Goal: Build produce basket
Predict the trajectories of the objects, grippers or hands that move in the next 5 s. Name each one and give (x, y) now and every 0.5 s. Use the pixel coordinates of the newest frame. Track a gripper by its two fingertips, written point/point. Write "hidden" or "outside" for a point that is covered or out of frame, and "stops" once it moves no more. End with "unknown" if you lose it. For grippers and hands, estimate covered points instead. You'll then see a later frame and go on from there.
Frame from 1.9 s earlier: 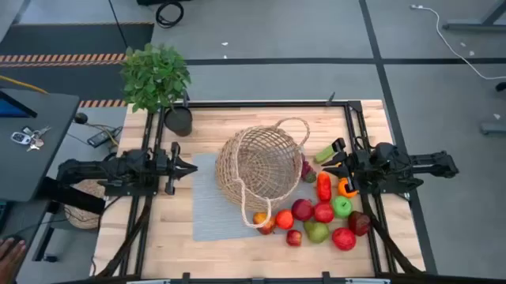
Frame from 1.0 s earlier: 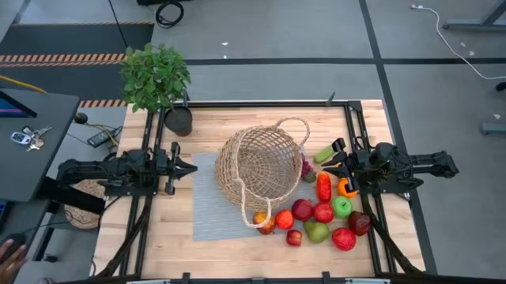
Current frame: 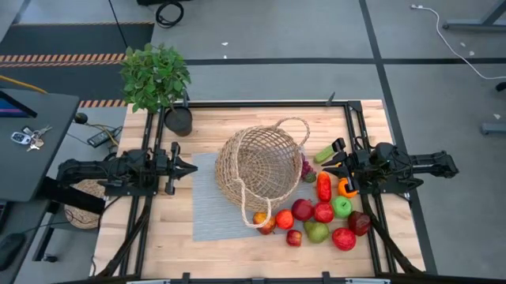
robot's left gripper: (198, 168)/(198, 169) (198, 168)/(198, 169) (198, 168)/(198, 169) (197, 168)/(197, 169) (174, 177)/(174, 177) (191, 177)/(191, 177) (214, 205)/(213, 208) (241, 222)/(238, 237) (268, 235)/(264, 253) (278, 220)/(274, 237) (270, 220)/(263, 234)

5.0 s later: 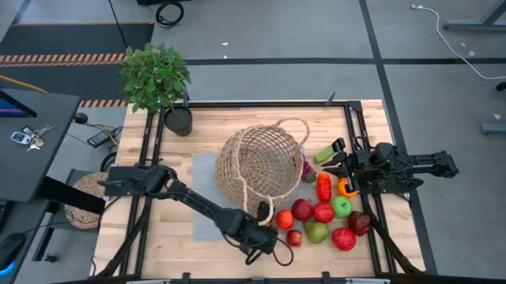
red and yellow mango: (263, 222) (256, 221) (251, 220) (249, 220) (249, 220) (249, 220) (250, 219) (250, 219) (252, 221) (263, 243) (280, 239)
robot's left gripper: (270, 220)/(263, 234) (265, 227)/(258, 243) (256, 233)/(256, 249) (228, 223)/(236, 237) (234, 224)/(240, 238) (237, 223)/(240, 231) (239, 224)/(241, 228) (239, 226)/(239, 226) (243, 228)/(243, 229) (253, 253)/(253, 253) (267, 251)/(267, 251)

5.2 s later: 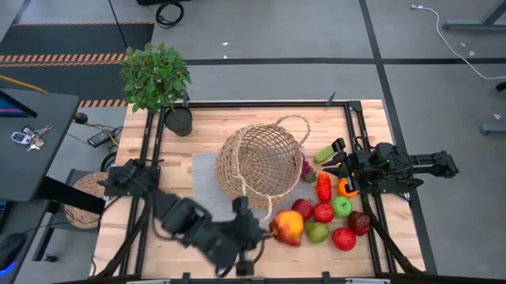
red and yellow mango: (287, 227) (294, 177) (288, 167) (283, 157) (277, 148) (284, 153) (290, 156) (287, 152) (278, 161) (280, 162) (285, 162)
robot's left gripper: (273, 230)/(273, 230) (282, 179)/(282, 180) (277, 154)/(277, 154) (272, 140)/(272, 140) (271, 136)/(271, 136) (277, 133)/(277, 134) (280, 151)/(280, 151) (276, 158)/(276, 159) (270, 166)/(270, 166) (271, 162)/(271, 162) (285, 157)/(285, 157)

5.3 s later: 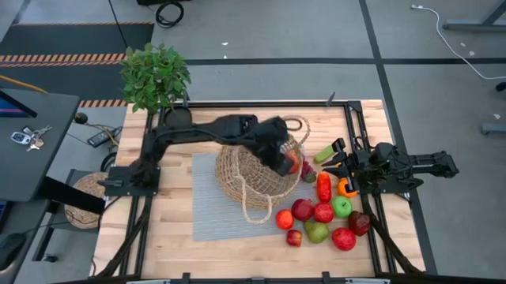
red and yellow mango: (288, 162) (280, 168) (274, 173) hidden hidden hidden (269, 181) (269, 181) (269, 181) (269, 181) hidden
small red apple: (294, 238) (294, 238) (294, 238) (294, 238) (294, 238) (294, 238) (294, 238) (293, 238) (292, 237) (291, 232) (292, 211)
robot's left gripper: (285, 170)/(285, 170) (281, 176)/(281, 176) (268, 172)/(269, 173) (271, 162)/(274, 171) (291, 181)/(290, 191) (309, 227)/(308, 241) (317, 244)/(316, 257) (305, 236)/(303, 257) (298, 229)/(296, 248) (297, 234)/(295, 248) (315, 214)/(318, 234)

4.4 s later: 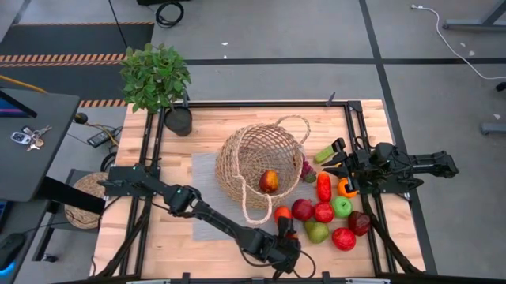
small red apple: (291, 237) (291, 215) (292, 194) (293, 173) (289, 153) (287, 152) (285, 153) (279, 146) (275, 143) (278, 153) (284, 163)
robot's left gripper: (296, 233)/(294, 248) (313, 222)/(315, 241) (305, 175)/(310, 196) (300, 161)/(296, 177) (301, 149)/(287, 152) (300, 147)/(286, 150) (298, 156)/(289, 170) (280, 144)/(279, 156) (275, 144)/(284, 149) (282, 147)/(288, 156) (294, 164)/(283, 177)

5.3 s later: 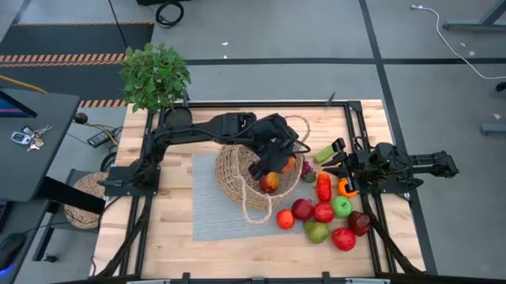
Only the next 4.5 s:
small red apple: (286, 163) (285, 157) hidden hidden hidden hidden (263, 149) (269, 154) stops
robot's left gripper: (295, 158)/(283, 170) (298, 146)/(290, 160) (284, 154)/(272, 162) (269, 153)/(259, 163) (265, 156)/(257, 170) (270, 140)/(263, 156) (253, 123)/(254, 141) (236, 150)/(237, 161) (218, 157)/(220, 165) (204, 153)/(206, 161)
robot's right gripper: (322, 169)/(321, 165) (322, 169)/(321, 165) (322, 169)/(321, 165) (323, 168)/(322, 164) (324, 167)/(323, 164) (324, 167)/(323, 164) (324, 167)/(323, 164) (324, 167)/(323, 164) (326, 153)/(326, 150) (317, 142)/(318, 141)

